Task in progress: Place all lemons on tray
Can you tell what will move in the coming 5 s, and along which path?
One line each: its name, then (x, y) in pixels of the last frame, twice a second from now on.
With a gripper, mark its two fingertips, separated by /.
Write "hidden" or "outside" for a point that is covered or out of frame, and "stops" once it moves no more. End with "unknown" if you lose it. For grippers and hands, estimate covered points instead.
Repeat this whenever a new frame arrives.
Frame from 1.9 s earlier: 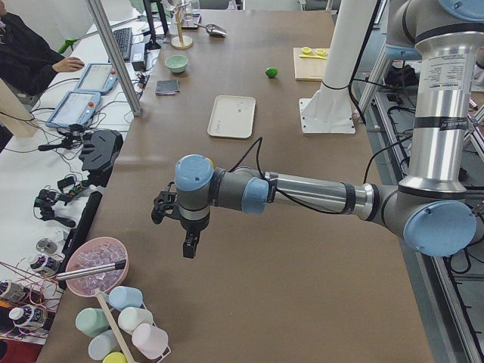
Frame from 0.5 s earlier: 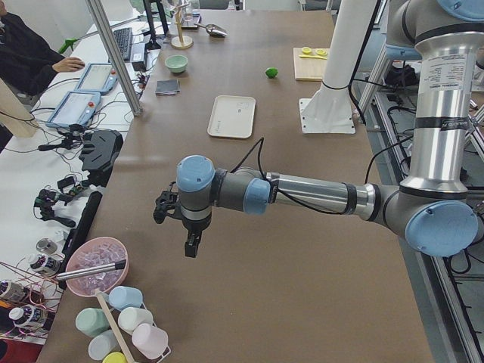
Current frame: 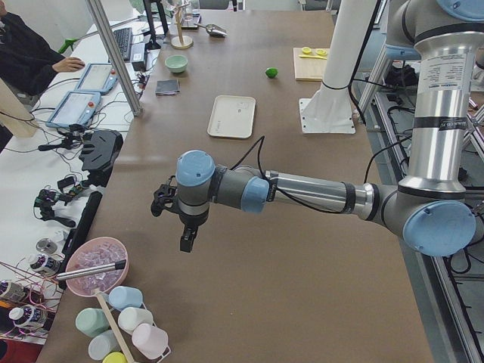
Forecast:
robot's left gripper: (190, 249)/(198, 223) (170, 239)/(181, 214) (163, 215)/(176, 193) (169, 195)/(185, 176) (181, 173)/(196, 158) (184, 148)/(199, 135) (180, 140)/(194, 127) (177, 136)/(192, 124) (179, 136)/(193, 124) (179, 140)/(194, 129) (178, 143)/(194, 133)
robot's right gripper: (237, 14)/(237, 8) (236, 9)/(233, 3) (236, 6)/(233, 0) (236, 7)/(235, 3) (236, 10)/(237, 7) (236, 27)/(240, 23) (247, 48)/(250, 44) (262, 64)/(264, 59) (269, 72)/(270, 65) (273, 76)/(273, 69) (273, 77)/(273, 73)

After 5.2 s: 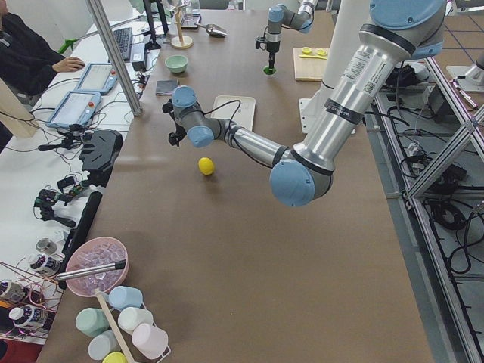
yellow lemon: (206, 166) (206, 166) (206, 166) (206, 166) (210, 160) (217, 147) (223, 133) (230, 119) stops
green lime: (269, 70) (261, 65) (255, 65) (249, 66) (246, 68) hidden hidden hidden hidden hidden (231, 101)
robot's left gripper: (178, 145)/(195, 135) (182, 152)/(200, 144) (193, 164)/(210, 156) (200, 170)/(217, 162) (204, 167)/(216, 161) (208, 144)/(218, 135) (223, 125)/(231, 116) (230, 123)/(237, 114) (228, 123)/(237, 112) (214, 122)/(226, 110) (189, 129)/(202, 117)
robot's right gripper: (272, 76)/(272, 72) (264, 70)/(265, 67) (255, 69)/(256, 65) (250, 71)/(252, 67) (247, 73)/(249, 69) (244, 80)/(246, 75) (234, 94)/(236, 90) (231, 102)/(234, 97) (231, 105)/(234, 98) (220, 75)/(226, 69) (223, 44)/(226, 38)

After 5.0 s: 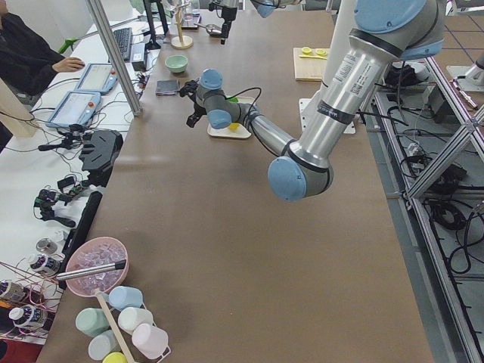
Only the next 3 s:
robot's left gripper: (187, 129)/(200, 118) (170, 161)/(182, 149) (154, 218)/(168, 199) (184, 257)/(193, 231) (189, 261)/(198, 234) (190, 265)/(198, 238) (186, 267)/(194, 240)
robot's right gripper: (223, 44)/(226, 38) (220, 41)/(223, 33) (229, 29)/(227, 21) (242, 19)/(240, 13) (245, 19)/(243, 13) (244, 16)/(243, 10) (244, 15)/(242, 9)

